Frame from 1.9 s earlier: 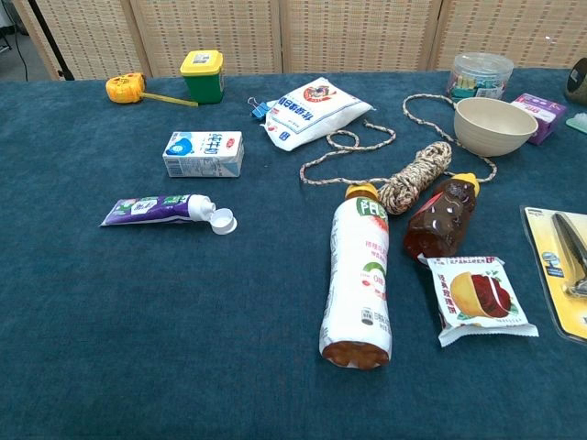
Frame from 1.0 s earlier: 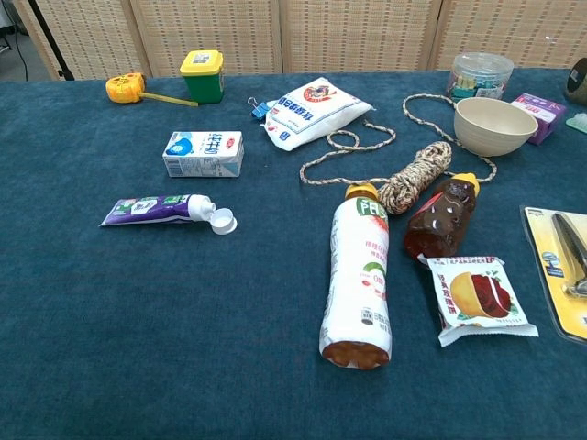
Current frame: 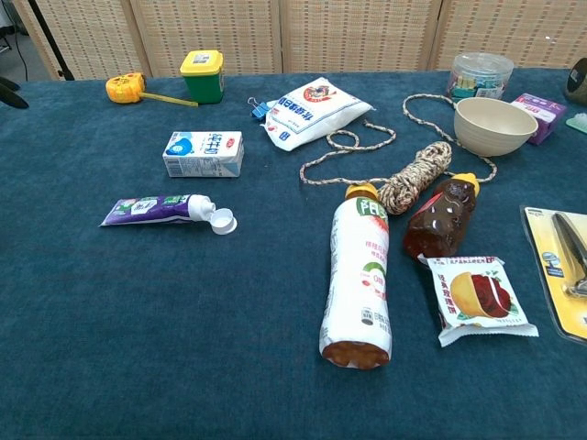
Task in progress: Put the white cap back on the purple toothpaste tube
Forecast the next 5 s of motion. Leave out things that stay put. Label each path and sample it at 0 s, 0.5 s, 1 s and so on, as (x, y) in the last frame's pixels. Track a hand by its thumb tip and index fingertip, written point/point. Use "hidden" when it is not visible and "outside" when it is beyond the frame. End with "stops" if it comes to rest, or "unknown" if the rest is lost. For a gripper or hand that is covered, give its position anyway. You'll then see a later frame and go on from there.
purple toothpaste tube with white flip cap: (165, 210) (165, 210) (165, 210) (165, 210) (165, 210) (165, 210) (167, 209) (172, 193) (181, 148) (209, 123) (231, 101)
left robot hand: (0, 174)/(28, 107) (51, 197)/(89, 130) (106, 214)/(145, 156) (162, 222)/(194, 181) (169, 221)/(196, 189) (168, 230)/(190, 197) (174, 218)/(192, 192) (180, 198)/(197, 176) (186, 152)/(212, 131) (213, 127)/(245, 104) (235, 103)/(265, 79)

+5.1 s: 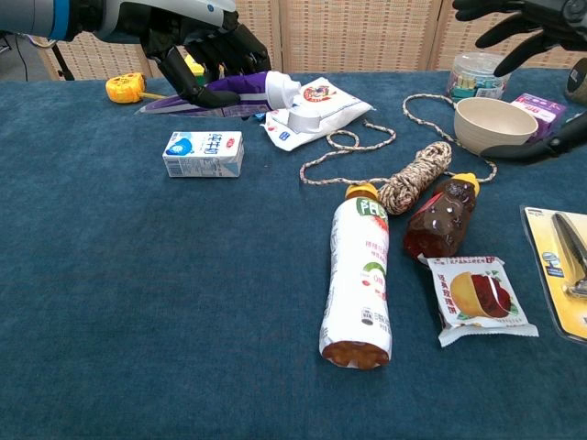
purple toothpaste tube with white flip cap: (235, 97) (254, 100) (292, 102) (312, 100) (314, 98) (321, 99) (324, 113) (309, 130) (304, 140) (303, 143) (299, 136)
left robot hand: (239, 98)/(269, 74) (259, 100)/(286, 75) (299, 102)/(322, 77) (325, 99)/(345, 73) (327, 97)/(347, 71) (332, 98)/(350, 72) (331, 113)/(351, 87) (317, 132)/(338, 107) (310, 143)/(332, 118) (311, 146)/(335, 121) (307, 139)/(330, 113)
right robot hand: (482, 153)/(453, 4) (435, 147)/(425, 0) (395, 142)/(393, 4) (379, 138)/(381, 2) (376, 137)/(380, 4) (372, 139)/(375, 7) (372, 140)/(376, 12) (376, 141)/(378, 11) (379, 139)/(378, 10) (376, 135)/(373, 6) (385, 128)/(386, 3)

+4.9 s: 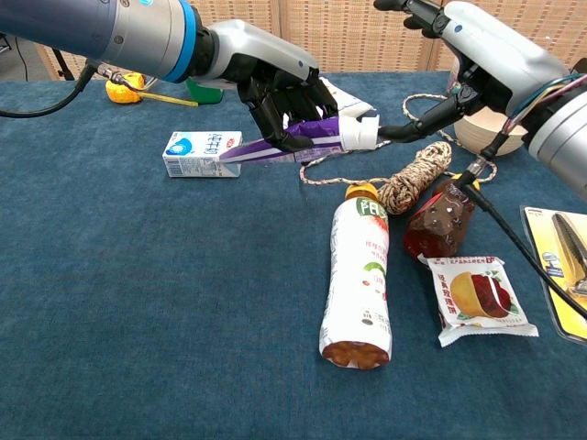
purple toothpaste tube with white flip cap: (305, 141) (277, 116) (279, 109) (291, 110) (313, 107) (331, 104) (345, 103) (363, 105) (380, 105) (385, 108) (387, 111)
left robot hand: (313, 144)/(336, 118) (283, 121)/(306, 94) (284, 113)/(310, 87) (295, 115)/(322, 88) (320, 114)/(346, 86) (342, 110)/(366, 82) (359, 109)/(382, 81) (375, 112)/(397, 84) (390, 113)/(409, 84) (398, 117)/(417, 88) (402, 120)/(421, 91)
right robot hand: (378, 132)/(374, 4) (413, 111)/(431, 0) (435, 90)/(454, 0) (548, 0)/(461, 12) (569, 0)/(473, 12) (554, 0)/(465, 14) (541, 0)/(461, 16) (523, 0)/(449, 18) (499, 0)/(439, 20) (483, 0)/(430, 26) (469, 0)/(422, 31)

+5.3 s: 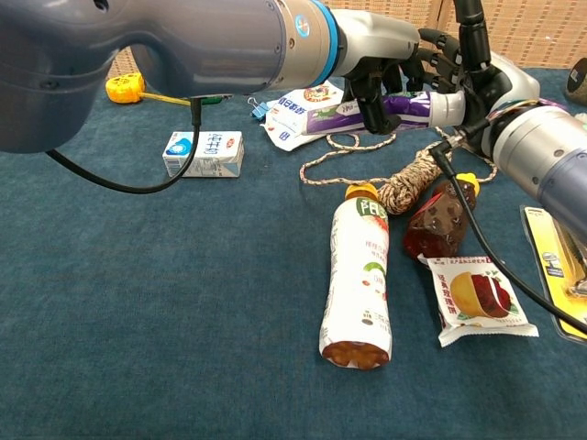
purple toothpaste tube with white flip cap: (385, 113) (381, 118) (378, 124) (374, 126) (373, 125) (376, 122) (375, 120) (371, 120) (363, 118) (338, 114) (299, 112)
left robot hand: (400, 120)/(420, 92) (395, 126)/(416, 97) (392, 131)/(414, 103) (388, 133)/(411, 106) (387, 132)/(411, 106) (392, 129)/(417, 102) (394, 127)/(420, 98) (391, 126)/(417, 98) (382, 125)/(409, 96) (357, 120)/(383, 89) (316, 115)/(342, 82)
right robot hand: (460, 0)/(418, 33) (440, 0)/(413, 41) (431, 0)/(410, 45) (426, 0)/(406, 45) (423, 0)/(404, 44) (428, 0)/(406, 37) (431, 0)/(406, 32) (422, 0)/(404, 35) (422, 0)/(400, 34) (443, 0)/(406, 27) (479, 0)/(427, 11)

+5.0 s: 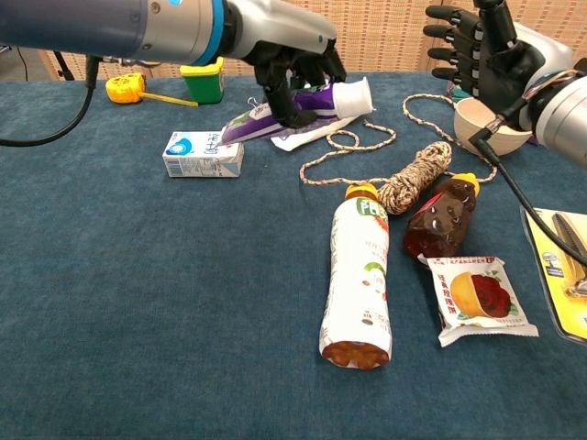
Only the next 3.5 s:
purple toothpaste tube with white flip cap: (299, 112) (266, 165) (289, 212) (295, 218) stops
left robot hand: (316, 115)/(342, 82) (276, 164)/(305, 134) (250, 178)/(293, 146) (179, 125)/(220, 84) (104, 85)/(144, 36) outside outside outside
right robot hand: (479, 0)/(427, 11) (512, 0)/(454, 9) (549, 0)/(484, 6) (579, 0)/(518, 1) (585, 0)/(545, 0) outside outside outside

